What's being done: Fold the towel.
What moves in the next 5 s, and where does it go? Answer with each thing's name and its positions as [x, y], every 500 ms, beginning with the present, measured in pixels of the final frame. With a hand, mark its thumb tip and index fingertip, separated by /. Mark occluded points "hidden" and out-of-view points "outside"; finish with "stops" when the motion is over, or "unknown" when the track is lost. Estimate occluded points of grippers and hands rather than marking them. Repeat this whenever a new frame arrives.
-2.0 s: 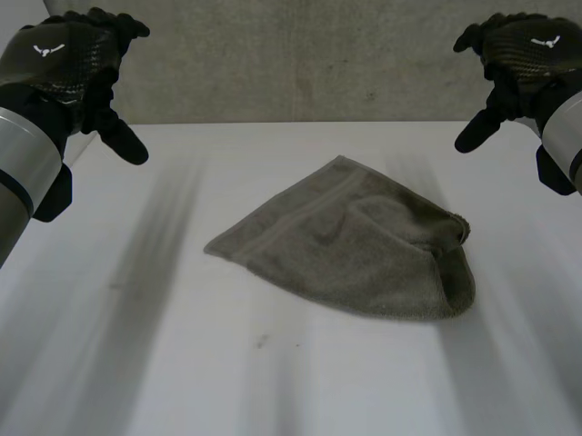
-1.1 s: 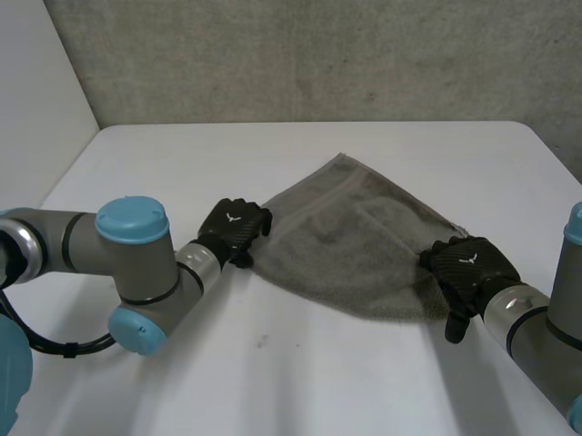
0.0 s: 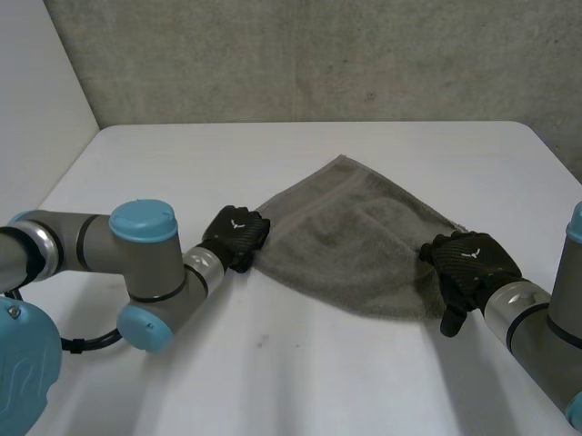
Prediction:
grey towel: [355, 243] [347, 237] [308, 236] [272, 232] [271, 232] [296, 247] [286, 136] [286, 142] [286, 225] [279, 223] [277, 221]
left robot hand: [243, 268]/[258, 247] [212, 204]/[229, 176] [181, 196]/[202, 160] [161, 194]/[183, 154] [154, 197]/[174, 161] [141, 225]/[157, 195] [123, 80]/[136, 59] [127, 203]/[138, 180] [127, 259]/[141, 234] [107, 253]/[121, 229] [105, 253]/[119, 228]
right robot hand: [448, 332]/[424, 256] [488, 314]/[465, 239] [440, 319]/[414, 249] [392, 310]/[367, 259] [401, 259]/[383, 233] [449, 189]/[430, 167] [459, 44]/[444, 18] [414, 196]/[397, 171] [425, 280]/[402, 218] [452, 291]/[429, 241] [439, 274]/[428, 239]

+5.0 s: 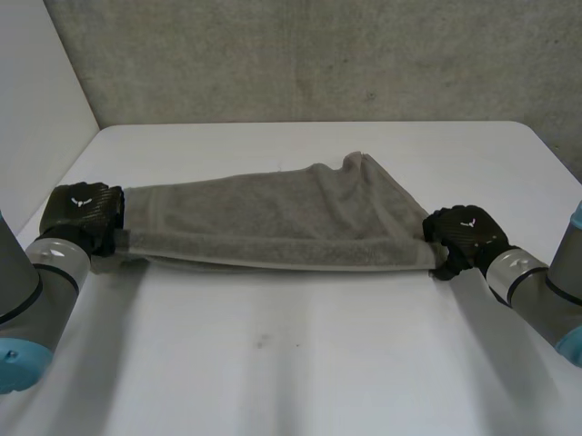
grey towel: [277, 221] [274, 218] [275, 204] [282, 171] [300, 280] [264, 41] [278, 131] [293, 221] [307, 247] [296, 297] [296, 297]
left robot hand: [105, 253]/[119, 228] [105, 253]/[118, 228] [86, 232]/[103, 206] [41, 182]/[64, 150] [100, 236]/[119, 218] [65, 71]/[80, 47] [94, 165]/[108, 142] [123, 259]/[135, 236] [98, 314]/[115, 298] [113, 294]/[127, 280] [117, 364]/[153, 319]
right robot hand: [439, 274]/[428, 239] [431, 256]/[424, 222] [454, 212]/[444, 176] [526, 122]/[512, 84] [498, 213]/[467, 185] [500, 65]/[486, 35] [479, 168]/[469, 142] [457, 270]/[453, 249] [527, 287]/[507, 262] [524, 295]/[497, 270] [513, 294]/[489, 268]

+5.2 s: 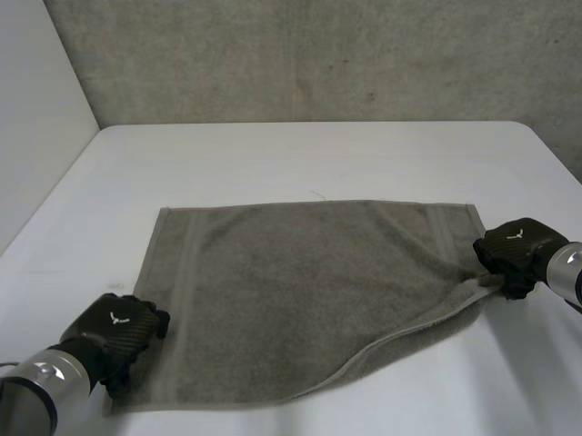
grey towel: [296, 297] [296, 297] [296, 297] [295, 301] [295, 301] [295, 301] [297, 293] [304, 275] [311, 256] [318, 244] [323, 237]
left robot hand: [118, 392]/[163, 334] [125, 391]/[165, 341] [125, 399]/[164, 350] [122, 378]/[156, 332] [132, 397]/[175, 342] [142, 412]/[189, 354] [150, 396]/[194, 345] [158, 341]/[193, 300] [166, 285]/[193, 254] [176, 251]/[198, 225] [186, 221]/[209, 185]
right robot hand: [509, 293]/[486, 267] [507, 297]/[483, 270] [507, 299]/[481, 270] [507, 299]/[481, 270] [507, 300]/[482, 271] [507, 301]/[482, 272] [505, 289]/[481, 260] [498, 258]/[481, 233] [492, 228]/[481, 205] [485, 214]/[476, 192] [484, 194]/[480, 158]

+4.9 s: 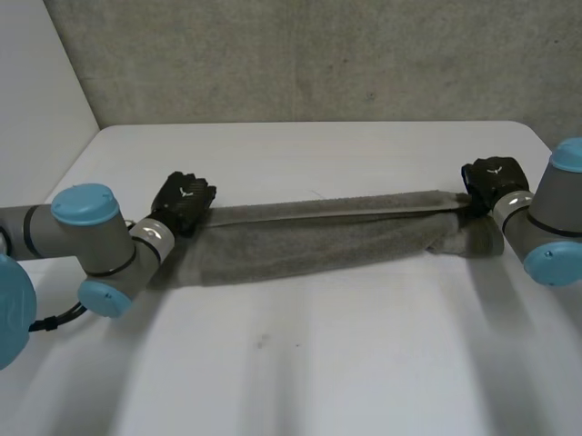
grey towel: [323, 238] [324, 234] [324, 234] [328, 236] [337, 239] [347, 243] [352, 246] [351, 247] [350, 249] [327, 254] [327, 254]
left robot hand: [185, 233]/[205, 211] [178, 213]/[209, 146] [162, 256]/[186, 179] [160, 273]/[178, 195] [172, 261]/[191, 180] [184, 250]/[205, 165] [201, 242]/[222, 154] [225, 242]/[245, 149] [250, 242]/[268, 144] [249, 211]/[255, 114] [203, 192]/[207, 81]
right robot hand: [478, 211]/[470, 191] [502, 179]/[501, 113] [504, 226]/[495, 176] [465, 256]/[452, 225] [404, 259]/[383, 228] [342, 262]/[315, 230] [324, 254]/[295, 222] [372, 231]/[349, 197] [420, 207]/[402, 173] [335, 271]/[295, 203] [382, 227]/[356, 147]

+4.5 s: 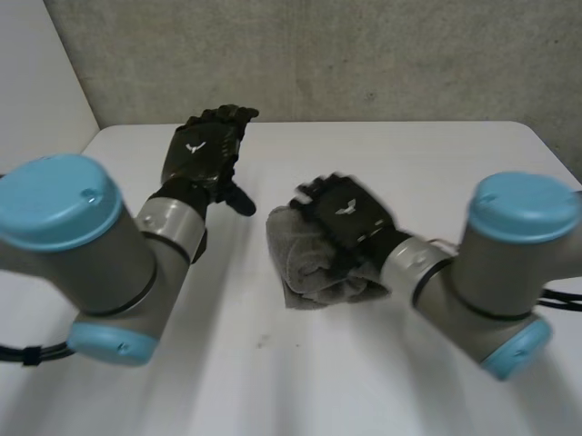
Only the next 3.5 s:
grey towel: [327, 254] [327, 254] [326, 253] [326, 253] [326, 252] [334, 214] [365, 91] [314, 94]
left robot hand: [249, 211]/[255, 114] [203, 192]/[207, 81] [156, 172]/[158, 49] [121, 156]/[123, 22] [129, 152]/[134, 12] [125, 145]/[121, 0] [116, 141]/[104, 0] [113, 141]/[103, 0]
right robot hand: [335, 271]/[295, 203] [382, 227]/[356, 147] [429, 182]/[417, 91] [469, 146]/[467, 43] [473, 143]/[471, 34] [473, 148]/[471, 38] [488, 135]/[489, 14] [490, 129]/[492, 3]
human hand: outside outside outside outside [412, 212]/[401, 203] [356, 154]/[347, 147] outside outside

